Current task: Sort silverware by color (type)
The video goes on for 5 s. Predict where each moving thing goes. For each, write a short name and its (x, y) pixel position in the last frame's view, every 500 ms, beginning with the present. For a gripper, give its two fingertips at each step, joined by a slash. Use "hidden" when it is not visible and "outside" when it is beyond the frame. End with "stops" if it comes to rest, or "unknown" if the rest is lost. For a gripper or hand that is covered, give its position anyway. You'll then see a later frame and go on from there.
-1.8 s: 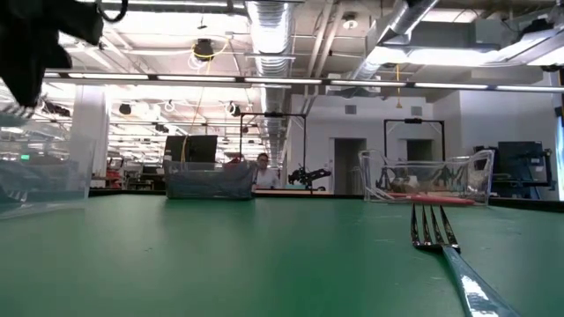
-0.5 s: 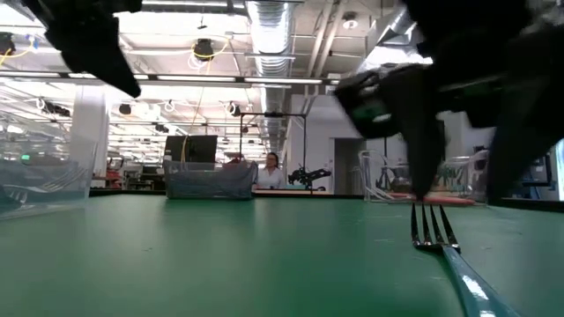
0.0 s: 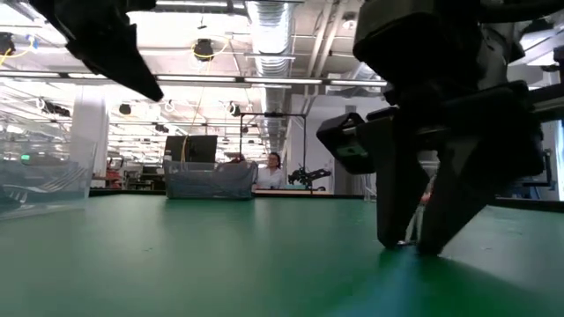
blue-handled fork: (406, 262) (328, 231) (332, 224) (336, 217) (344, 214) (355, 213) (366, 212) (362, 213) (358, 215) (355, 213) (337, 188)
robot's left gripper: (158, 98)/(159, 98) (197, 119)/(198, 119) (286, 123)/(288, 123) (322, 156)/(319, 158) (325, 206)/(318, 210) (342, 218)/(342, 219) (369, 205)/(367, 210) (362, 224)/(359, 224) (366, 206)/(358, 207) (355, 222)/(351, 223) (350, 184)/(350, 184)
robot's right gripper: (441, 278)/(395, 269) (389, 262)/(388, 261) (345, 134)/(344, 134) (371, 80)/(369, 84) (384, 81)/(381, 86) (395, 84)/(392, 89) (410, 78)/(405, 84) (408, 89)/(403, 93) (406, 88)/(402, 92) (418, 80)/(412, 85) (413, 68)/(407, 74)

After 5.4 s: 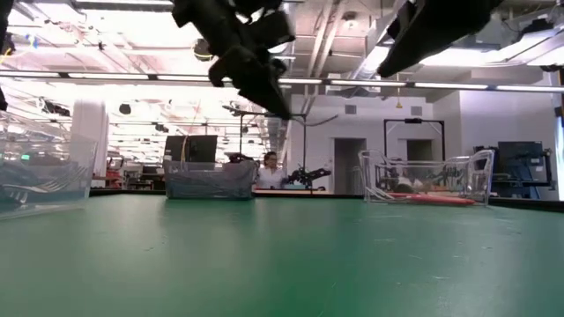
blue-handled fork: (285, 117) (226, 132) (214, 144) (211, 173) (211, 176) stops
robot's left gripper: (292, 118)/(292, 118) (226, 137)/(226, 137) (217, 139)/(217, 139) (214, 148)/(216, 151) (227, 83)/(227, 82) (179, 48)/(179, 47) (173, 57)/(173, 57) (166, 56)/(166, 56) (165, 57)/(165, 57) (167, 83)/(167, 83) (166, 88)/(166, 88)
robot's right gripper: (388, 69)/(384, 73) (375, 80)/(371, 82) (341, 117)/(340, 117) (333, 100)/(334, 102) (380, 34)/(380, 37) (434, 24)/(433, 26) (440, 47)/(439, 49) (443, 53)/(442, 55) (440, 67)/(439, 69) (438, 84)/(438, 86) (439, 91)/(438, 93)

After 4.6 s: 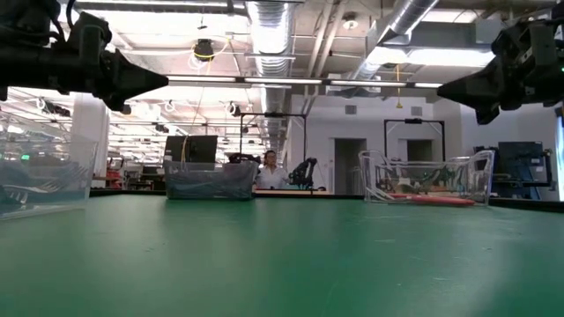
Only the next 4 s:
robot's left gripper: (167, 83)/(167, 83) (167, 81)/(167, 81) (163, 72)/(163, 72) (136, 19)/(136, 19) (152, 67)/(152, 67) (150, 101)/(150, 101) (150, 101)/(150, 101) stops

